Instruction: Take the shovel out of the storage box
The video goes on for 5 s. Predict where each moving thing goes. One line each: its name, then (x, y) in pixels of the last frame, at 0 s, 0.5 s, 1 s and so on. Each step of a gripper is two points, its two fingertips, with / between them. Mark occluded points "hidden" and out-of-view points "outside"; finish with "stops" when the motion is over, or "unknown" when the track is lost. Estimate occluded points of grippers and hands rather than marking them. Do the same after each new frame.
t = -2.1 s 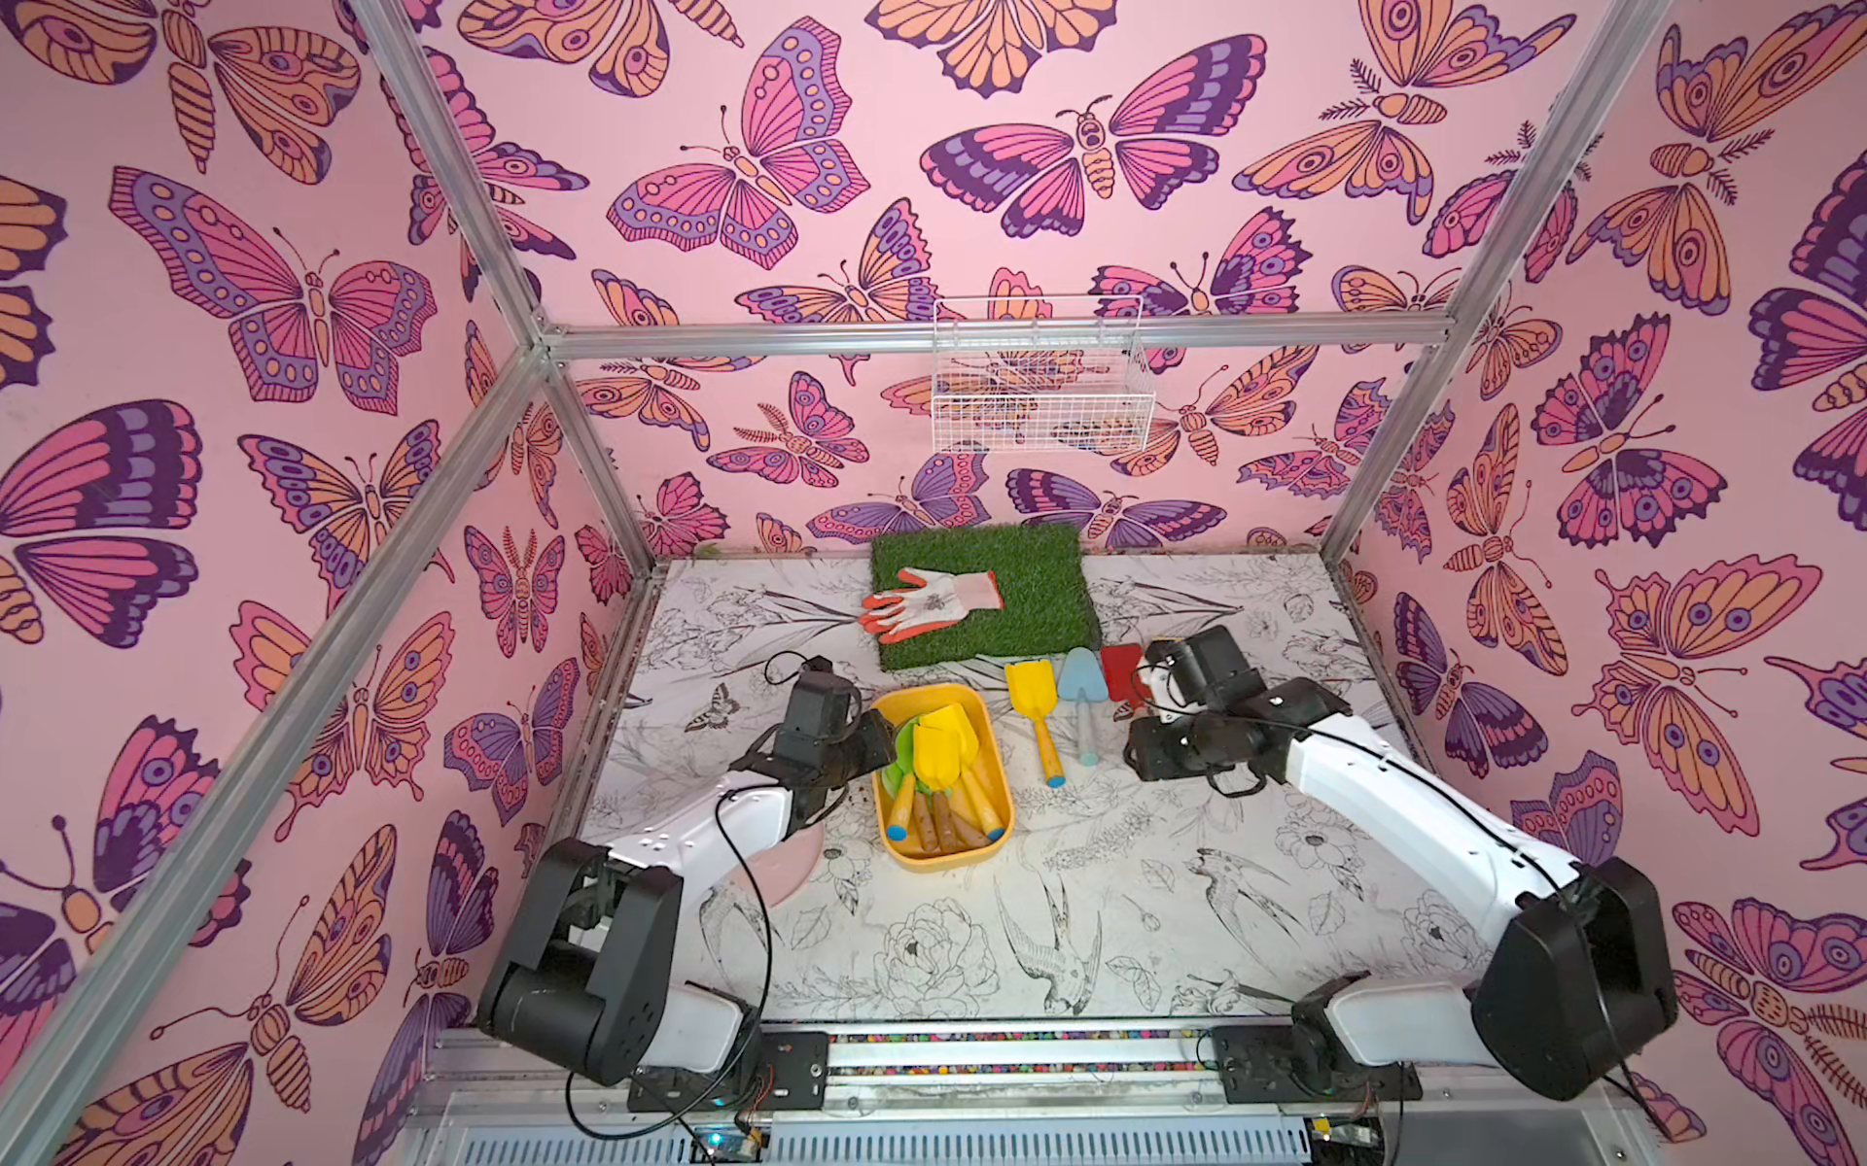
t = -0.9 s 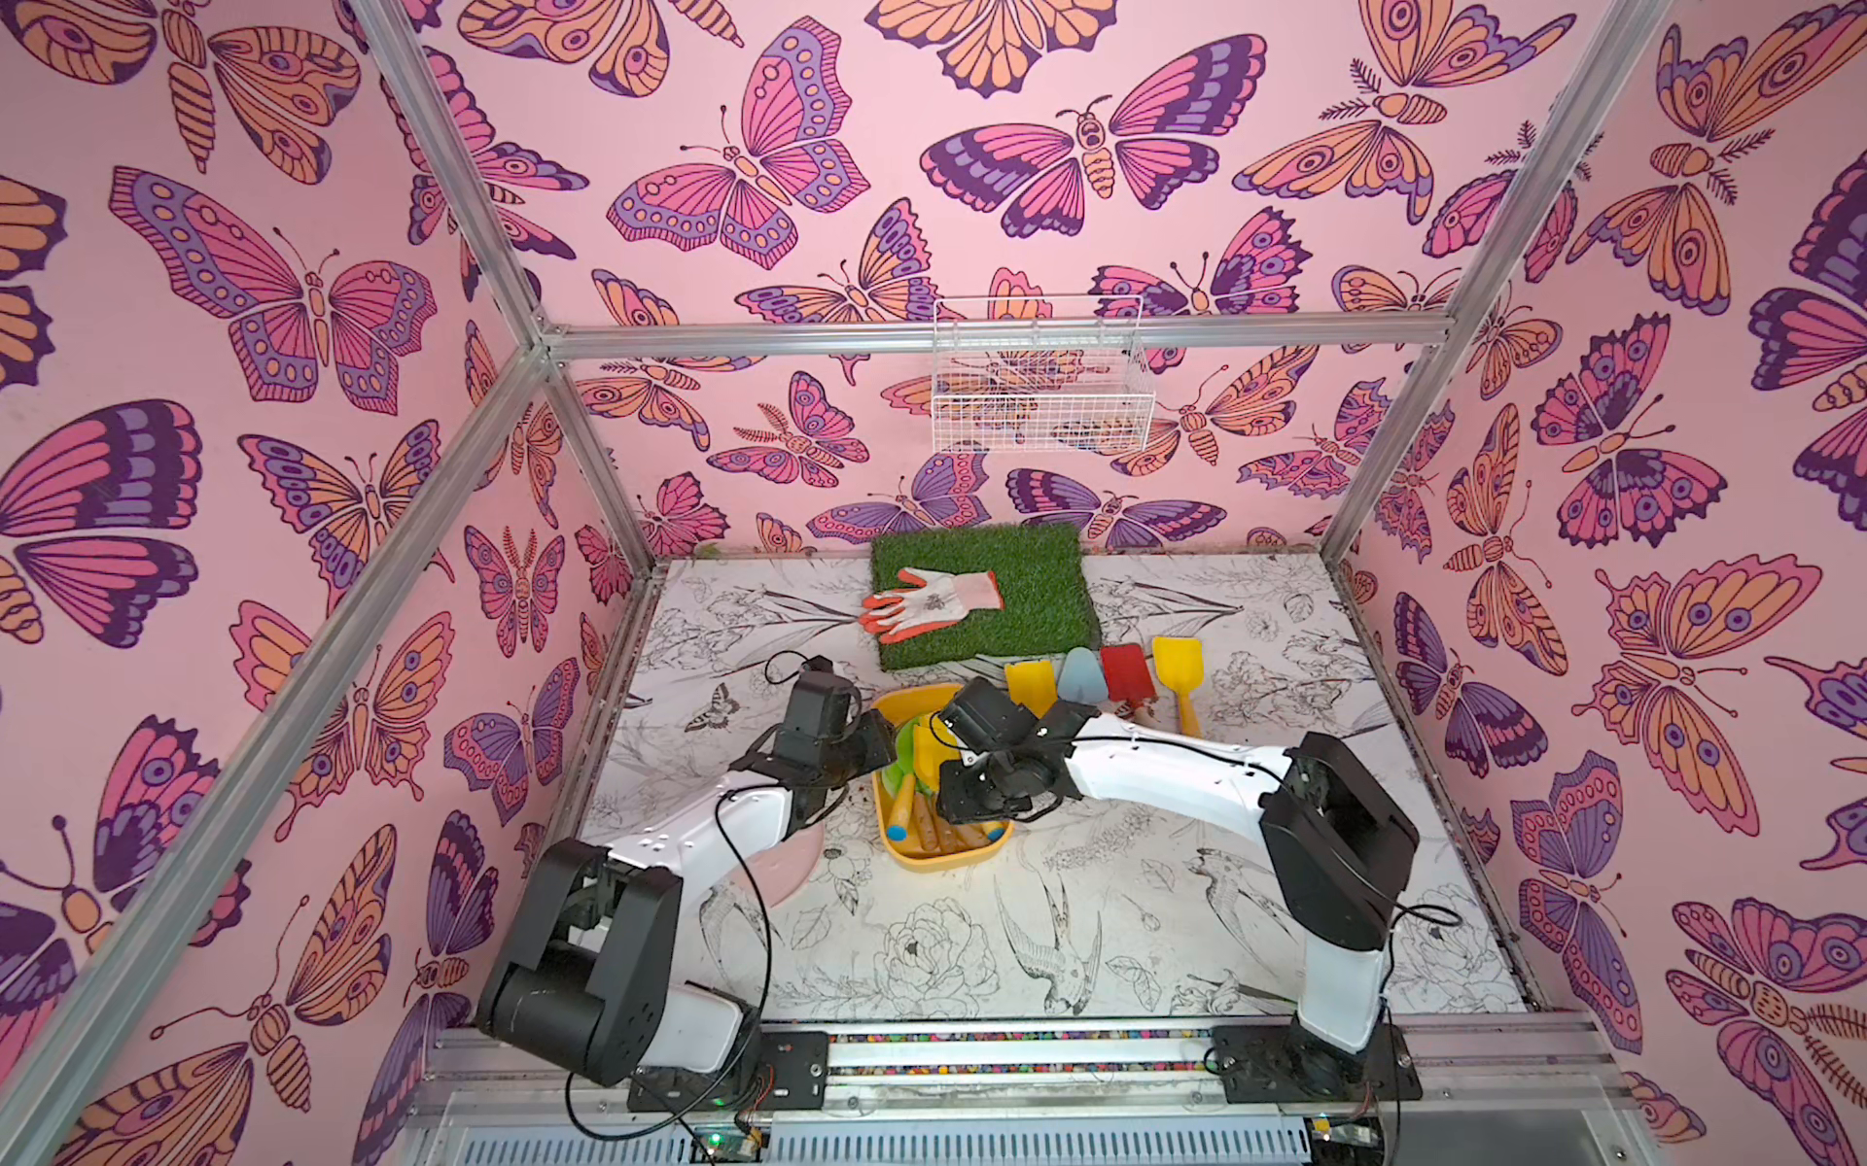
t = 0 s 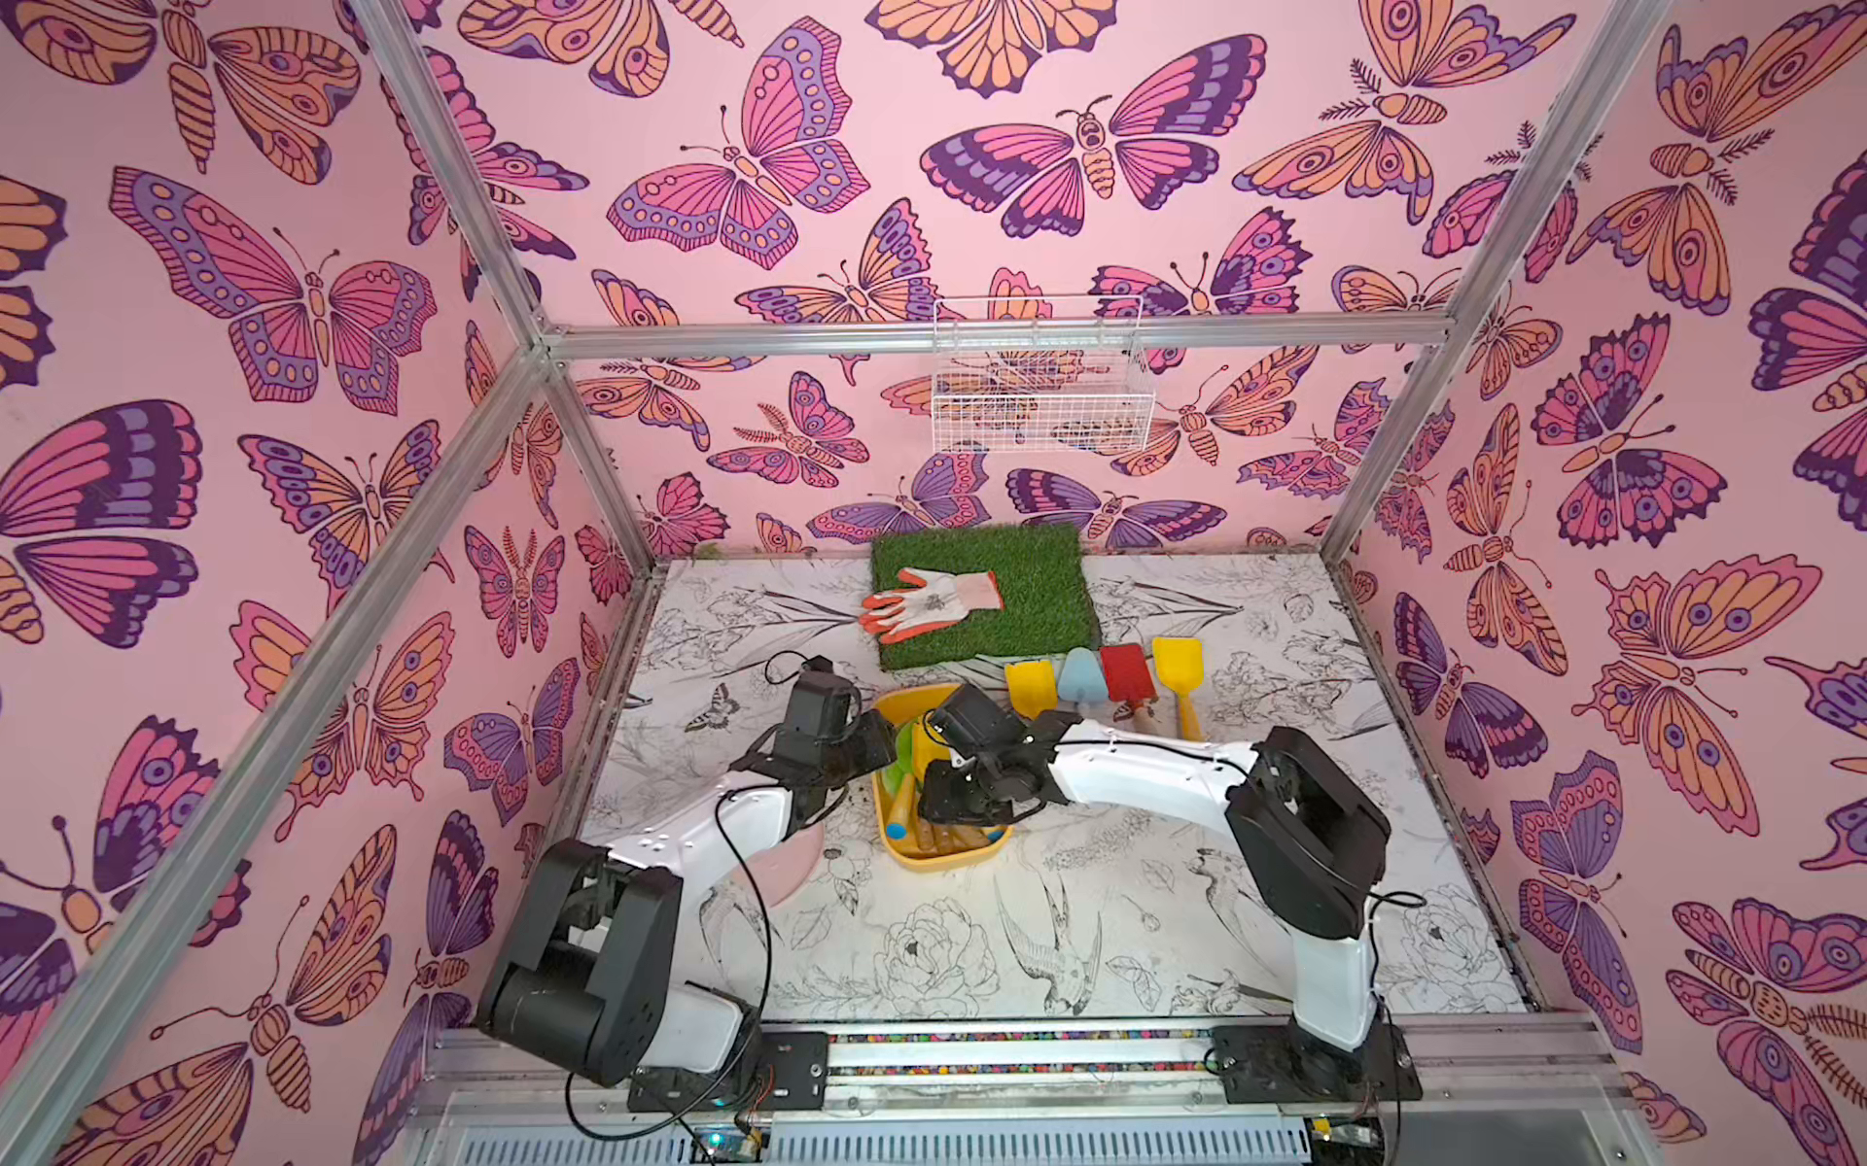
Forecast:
yellow shovel with wooden handle: (939, 778) (939, 778) (939, 778) (936, 781) (933, 778) (933, 781) (933, 781) (933, 781) (935, 776) (957, 760) (1043, 736)
robot's right gripper: (919, 812)/(947, 814) (917, 815)/(942, 817) (930, 818)/(944, 819) (949, 805)/(962, 805) (935, 804)/(963, 800) (932, 813)/(963, 809) (939, 815)/(960, 812) (938, 816)/(961, 813) (942, 813)/(958, 811) (958, 789)/(975, 787) (1036, 776)/(1053, 775)

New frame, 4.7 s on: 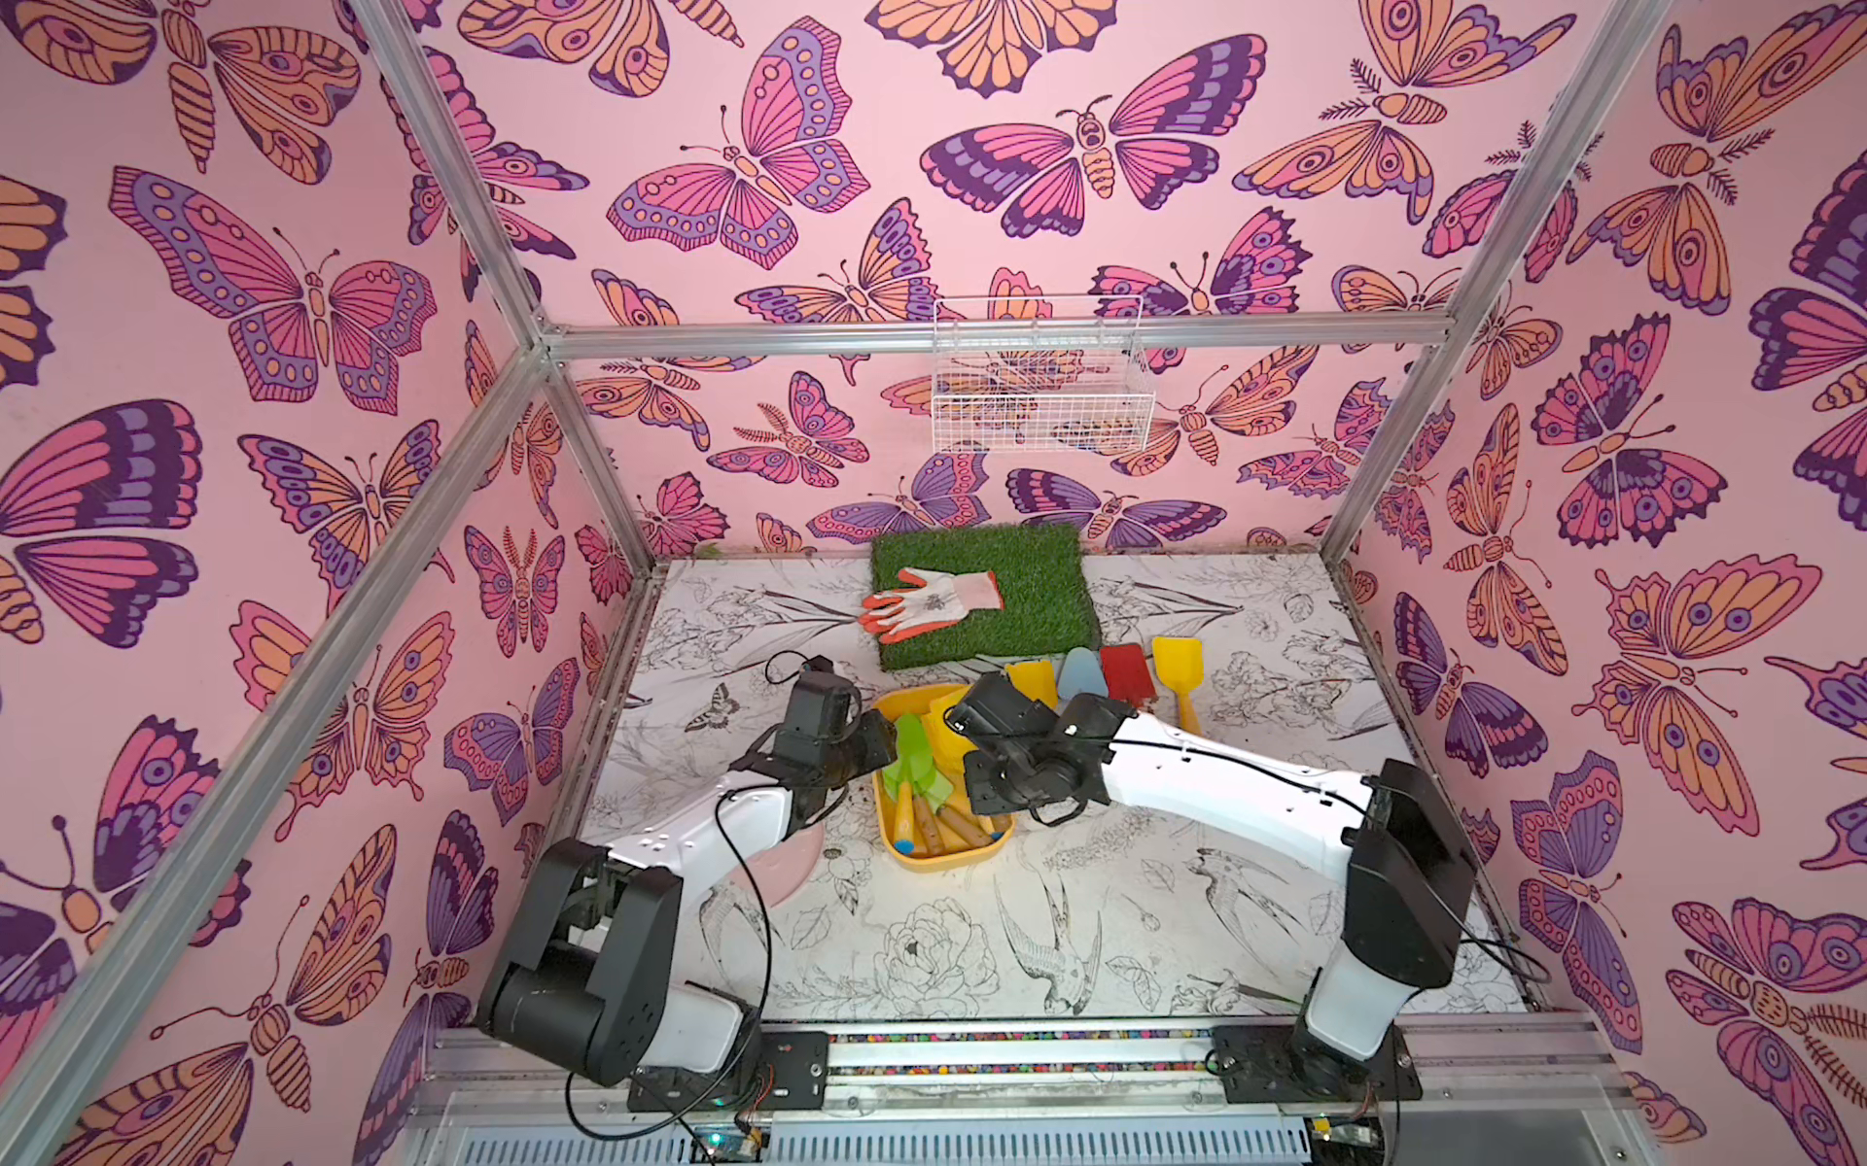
yellow shovel with wooden handle: (971, 752) (1091, 725) (1174, 720) (1235, 713) (1230, 693) stops
robot's right gripper: (980, 790)/(997, 787) (1086, 764)/(1103, 765) (1193, 741)/(1210, 745) (1233, 742)/(1248, 748) (1227, 715)/(1241, 720) (1219, 706)/(1233, 712) (1219, 705)/(1246, 715) (1219, 702)/(1248, 712) (1149, 752)/(1178, 754) (1052, 793)/(1082, 788) (951, 801)/(983, 798)

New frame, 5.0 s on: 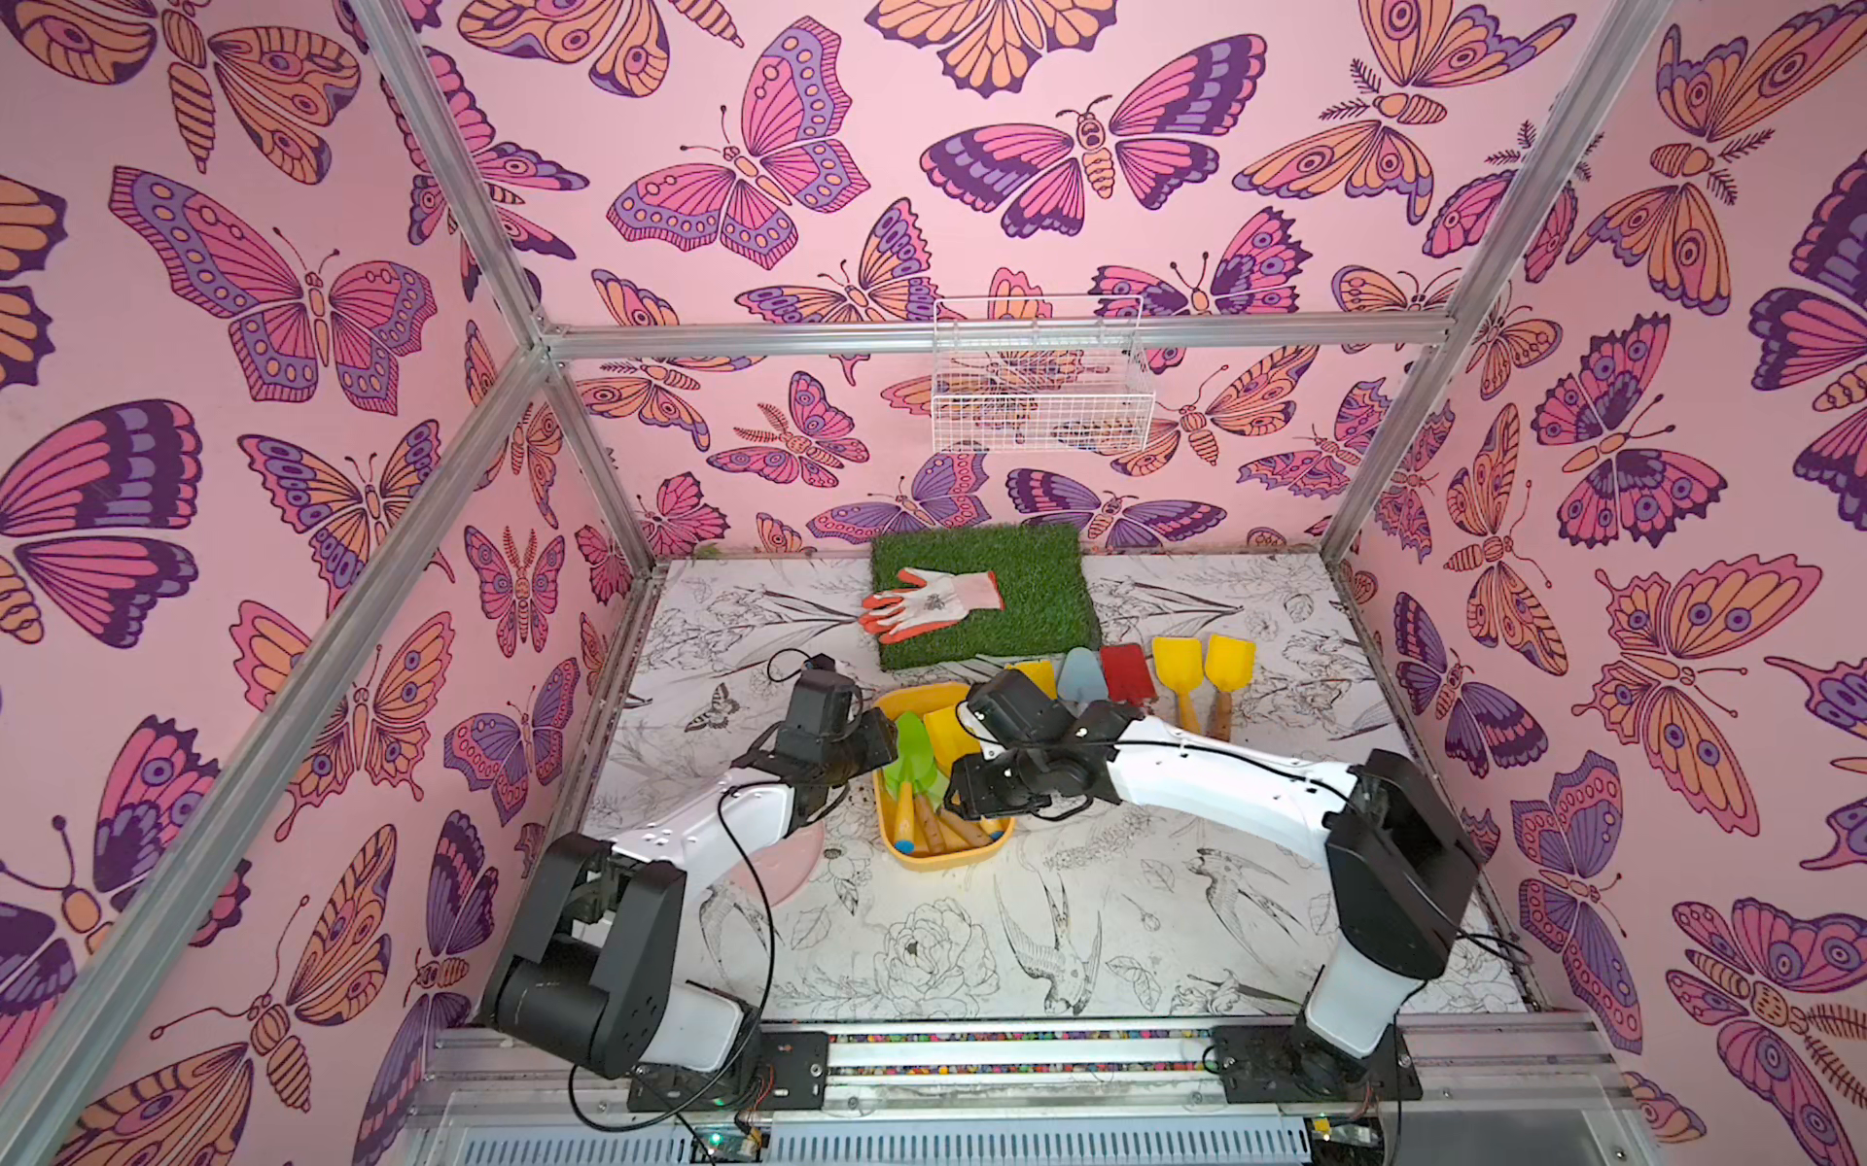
green trowel with yellow blue-tipped handle: (901, 784) (901, 784) (901, 784) (901, 784) (901, 784) (905, 783) (917, 777) (941, 762) (981, 743) (1071, 707) (1175, 682)
robot's right gripper: (946, 804)/(978, 800) (899, 798)/(926, 804) (888, 804)/(915, 814) (892, 809)/(916, 818) (882, 807)/(901, 814) (886, 808)/(899, 813) (908, 814)/(922, 819) (926, 802)/(940, 804) (975, 793)/(992, 791) (1076, 740)/(1093, 739) (1167, 727)/(1186, 729)

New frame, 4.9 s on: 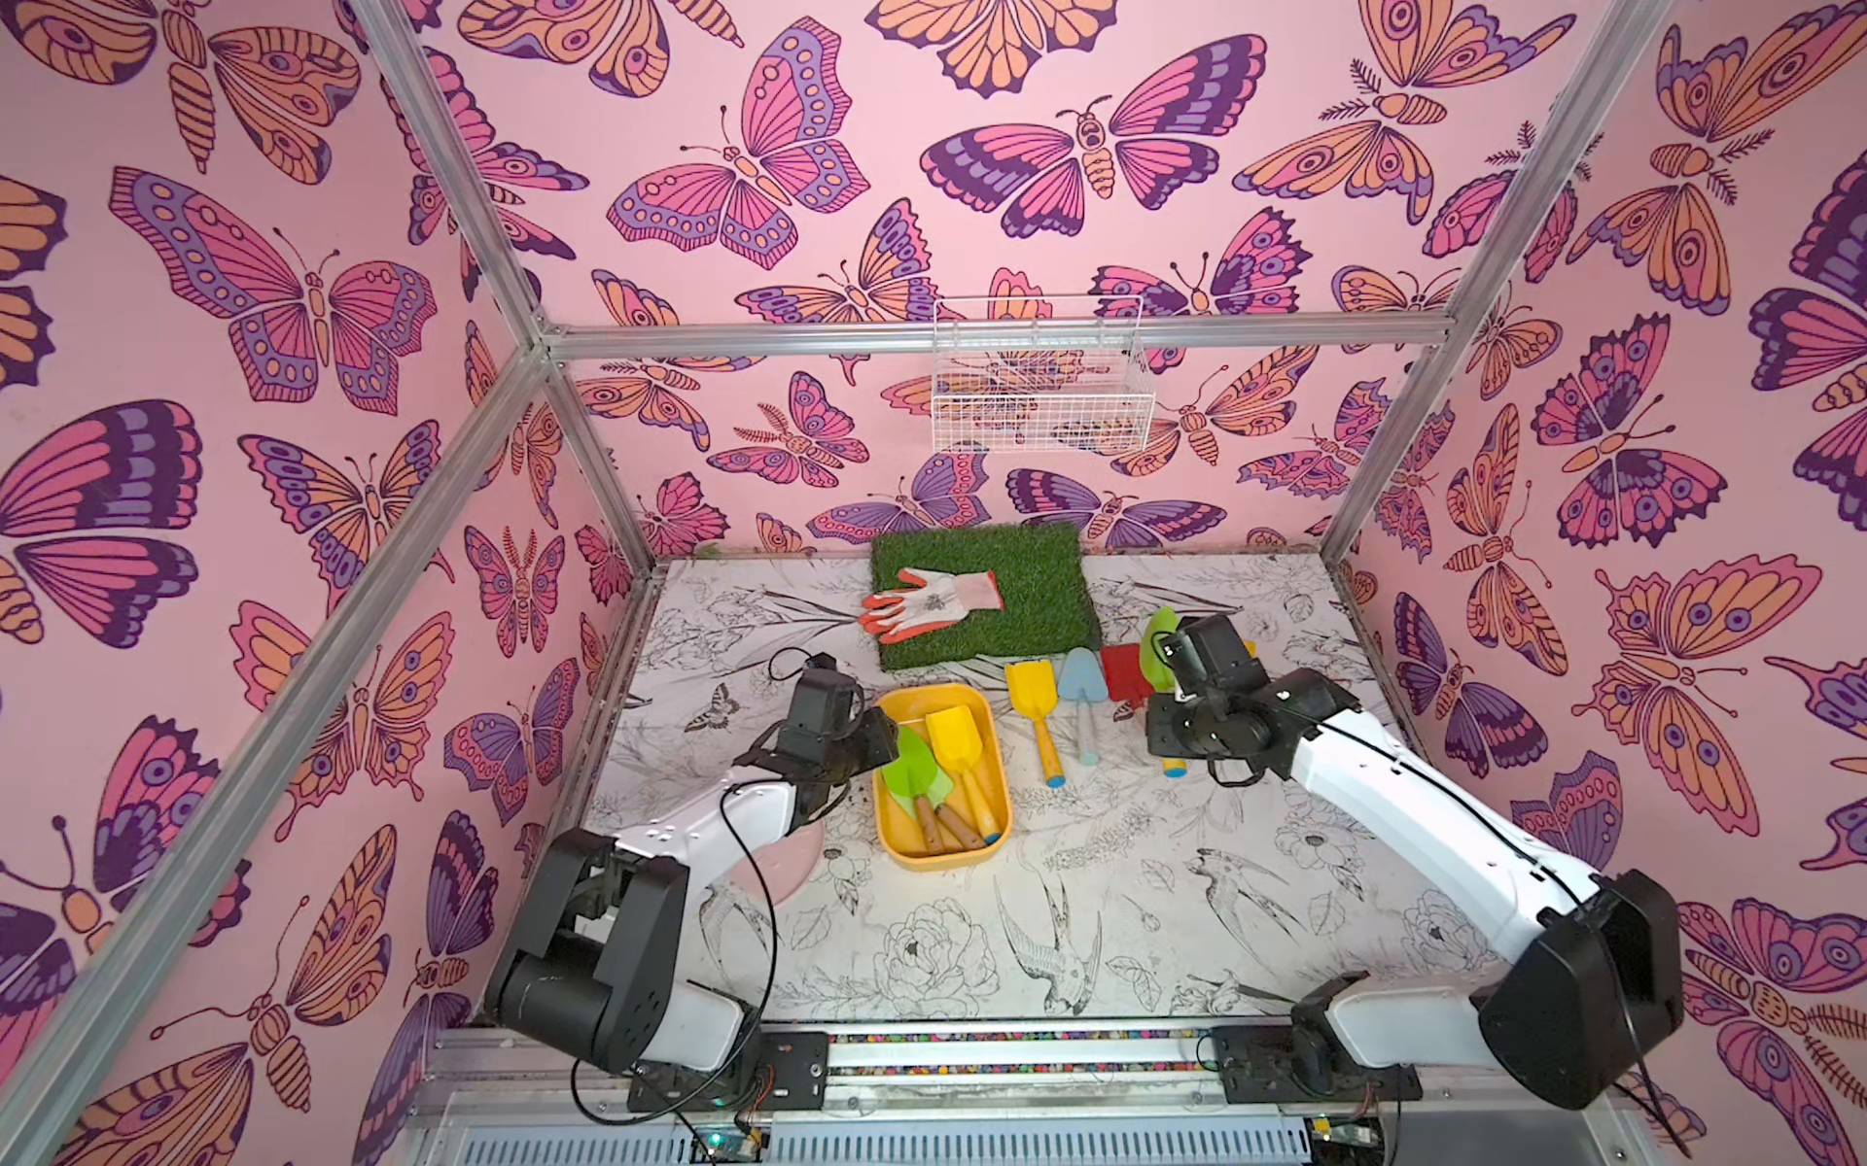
green trowel with yellow blue-tipped handle: (1164, 682) (1251, 685) (1269, 697) (1270, 688) (1271, 680) stops
robot's right gripper: (1157, 729)/(1175, 730) (1247, 717)/(1266, 720) (1265, 727)/(1283, 729) (1274, 708)/(1291, 711) (1269, 703)/(1285, 706) (1265, 703)/(1281, 706) (1263, 690)/(1297, 696) (1240, 681)/(1268, 688) (1138, 706)/(1162, 709) (1053, 762)/(1080, 758) (962, 786)/(990, 779)

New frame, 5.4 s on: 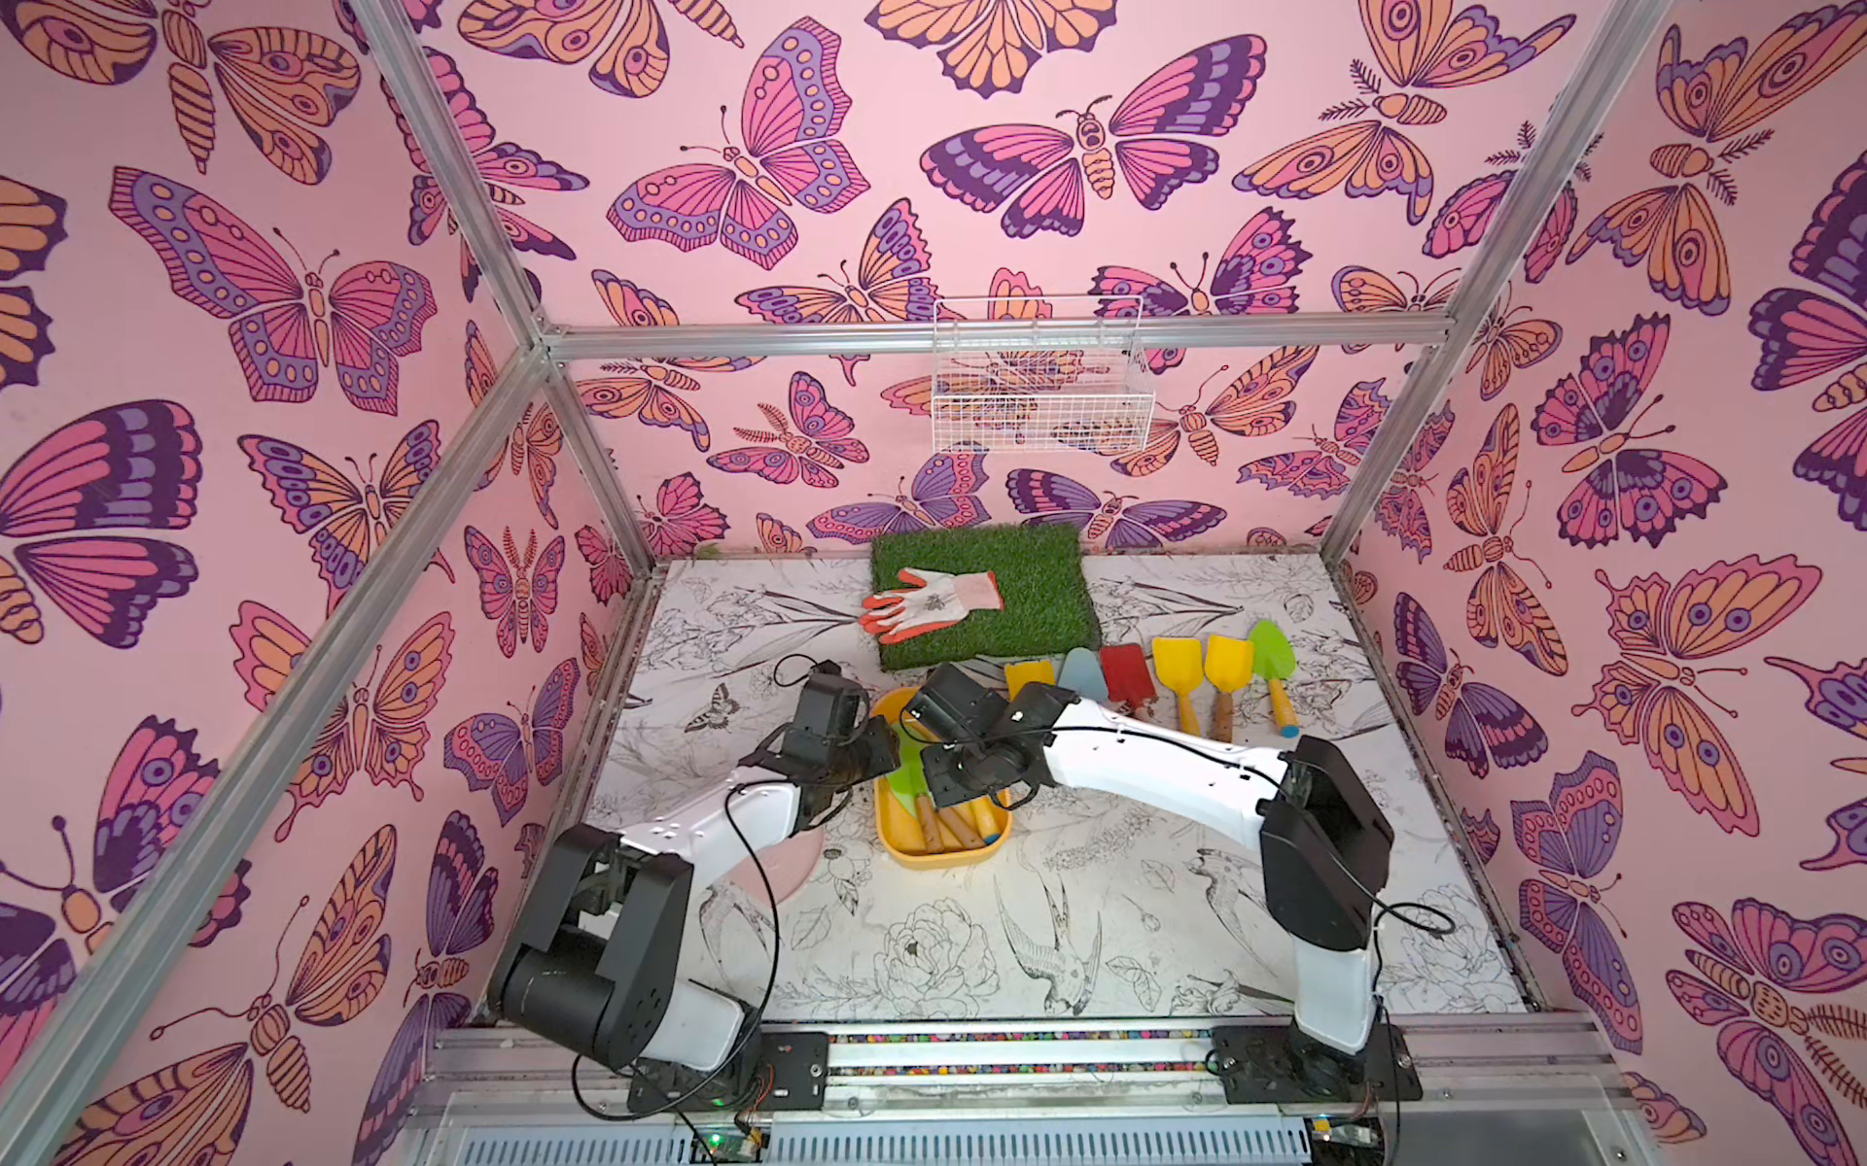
yellow shovel with blue-tipped handle: (963, 761) (963, 761) (963, 761) (963, 761) (963, 761) (962, 759) (960, 752) (978, 739) (1059, 720) (1144, 697) (1237, 691)
robot's right gripper: (933, 783)/(962, 774) (938, 769)/(963, 759) (951, 782)/(974, 772) (959, 790)/(980, 781) (963, 787)/(976, 782) (964, 783)/(976, 779) (962, 766)/(975, 763) (975, 753)/(989, 750) (1059, 733)/(1073, 732) (1137, 709)/(1151, 709) (1233, 706)/(1247, 708)

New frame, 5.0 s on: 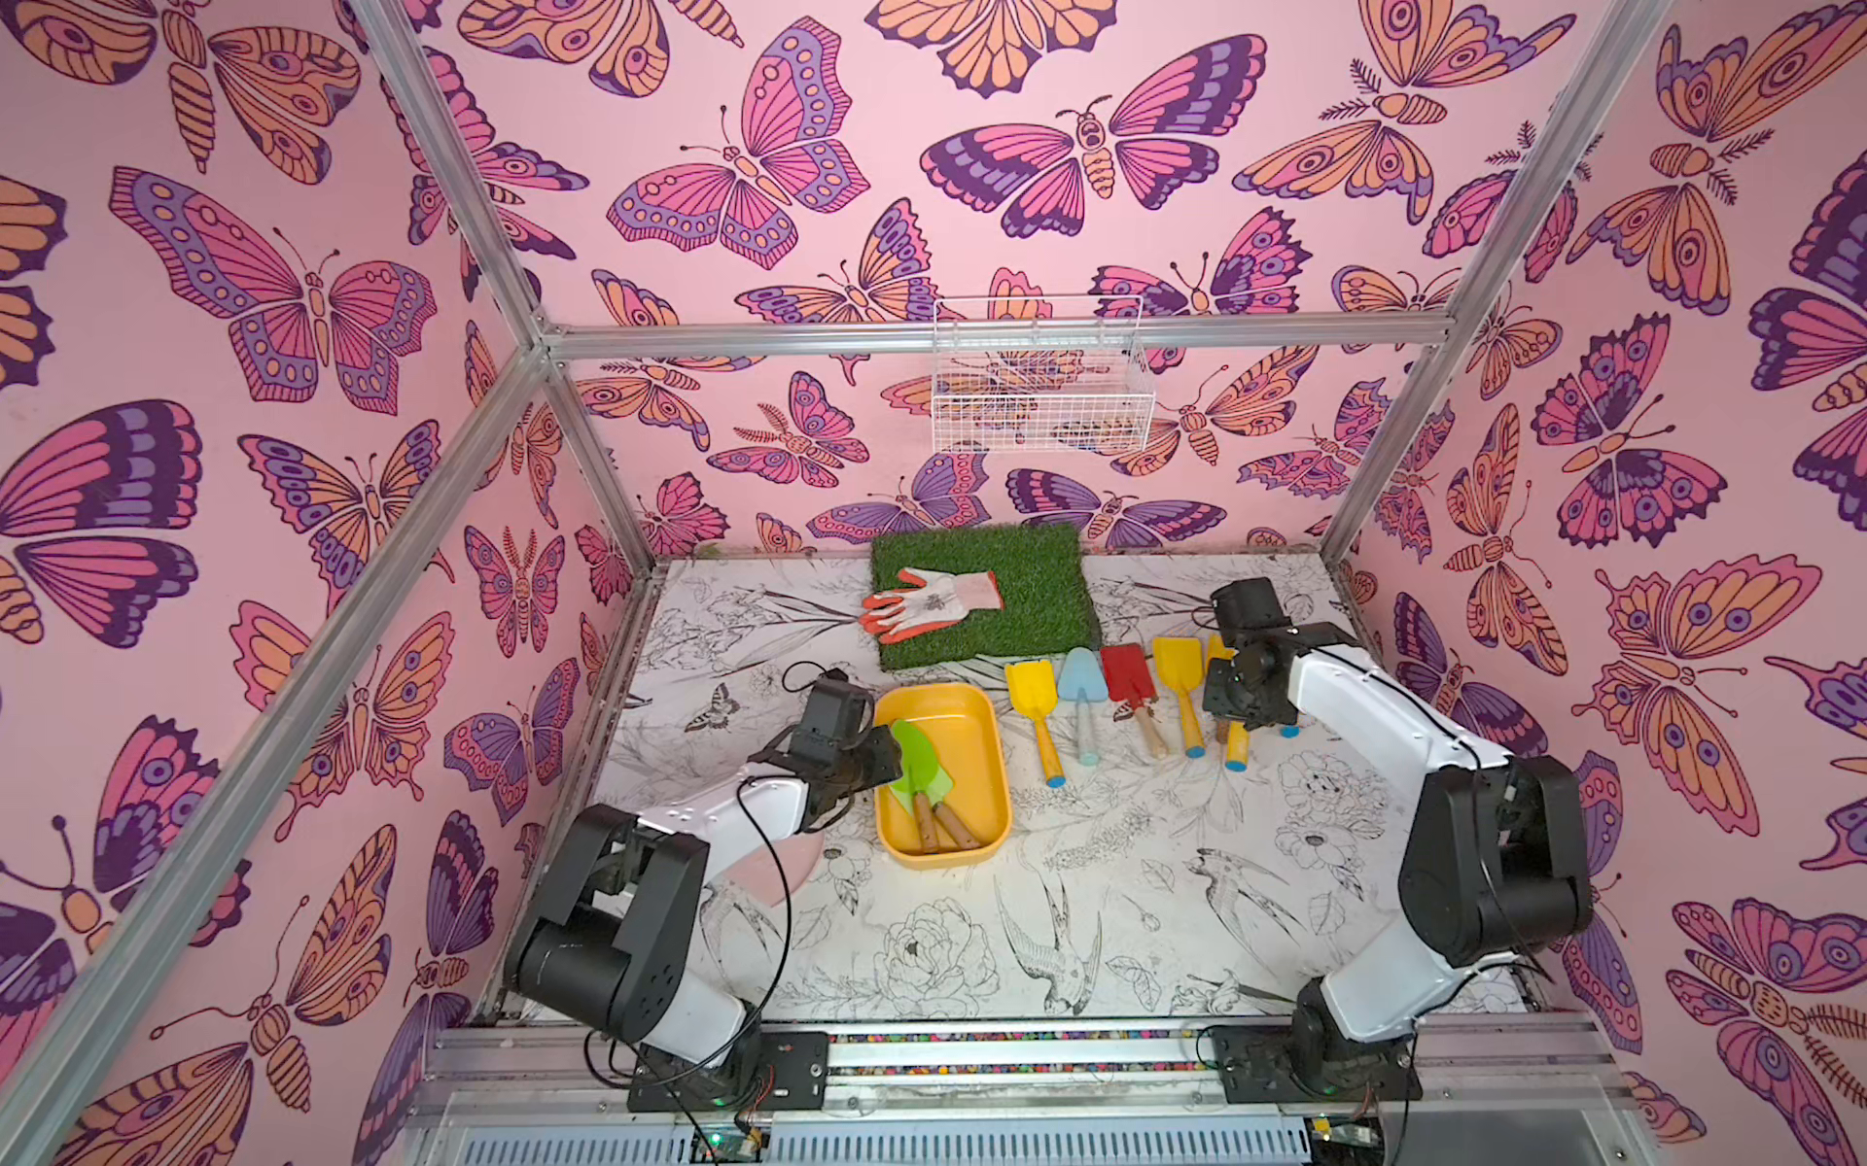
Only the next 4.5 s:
yellow shovel with blue-tipped handle: (1237, 691) (1300, 671) (1320, 665) stops
robot's right gripper: (1233, 706)/(1247, 708) (1307, 688)/(1321, 690) (1313, 683)/(1326, 683) (1307, 678)/(1320, 678) (1297, 674)/(1326, 674) (1317, 666)/(1350, 669) (1255, 675)/(1279, 681) (1121, 703)/(1143, 705) (1037, 744)/(1061, 741) (960, 773)/(981, 772)

